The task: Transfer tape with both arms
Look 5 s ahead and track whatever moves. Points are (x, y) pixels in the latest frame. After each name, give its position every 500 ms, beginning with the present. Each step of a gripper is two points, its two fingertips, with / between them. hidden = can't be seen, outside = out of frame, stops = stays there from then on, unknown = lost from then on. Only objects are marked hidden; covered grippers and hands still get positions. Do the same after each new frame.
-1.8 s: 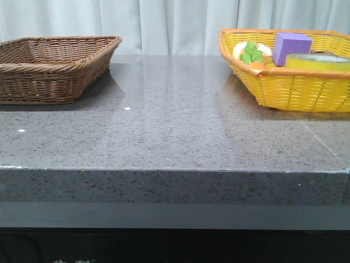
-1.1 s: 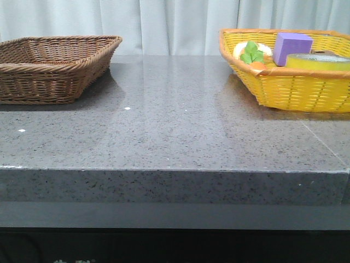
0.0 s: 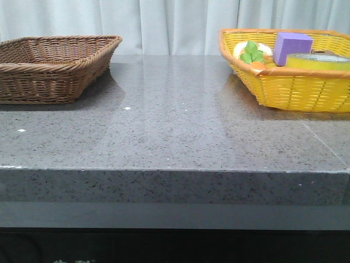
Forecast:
yellow tape roll: (320, 71) (320, 71) (320, 71) (320, 71) (320, 71) (320, 71) (320, 71) (320, 71) (313, 38) (262, 14) (175, 41)
robot's right gripper: outside outside outside outside outside outside outside (331, 71)/outside (338, 52)/(349, 55) (275, 1)/(286, 3) (182, 39)/(194, 38)

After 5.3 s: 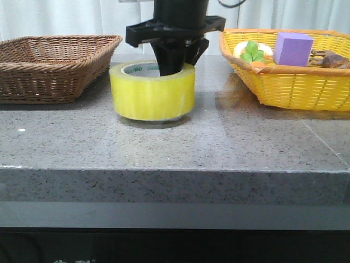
yellow tape roll: (153, 91) (154, 100) (154, 100) (154, 100) (154, 100) (154, 100) (154, 100) (154, 99) (154, 98) (159, 25) (69, 5)
robot's left gripper: outside outside outside outside outside outside (166, 54)/(184, 65) (163, 104)/(173, 114) (165, 104)/(170, 109) (169, 33)/(175, 36) (83, 7)/(89, 9)
robot's right gripper: (173, 83)/(184, 80) (161, 61)/(186, 57) outside outside outside stops

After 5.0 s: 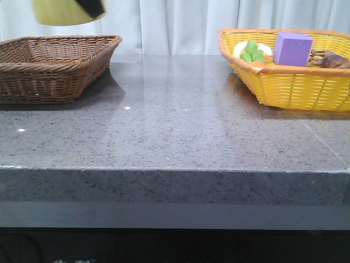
yellow tape roll: (68, 5) (35, 51) (39, 64) stops
robot's left gripper: (82, 7)/(88, 9) (51, 57)/(57, 59) (50, 60)/(62, 63) (46, 24)/(63, 25) outside outside outside outside outside outside outside

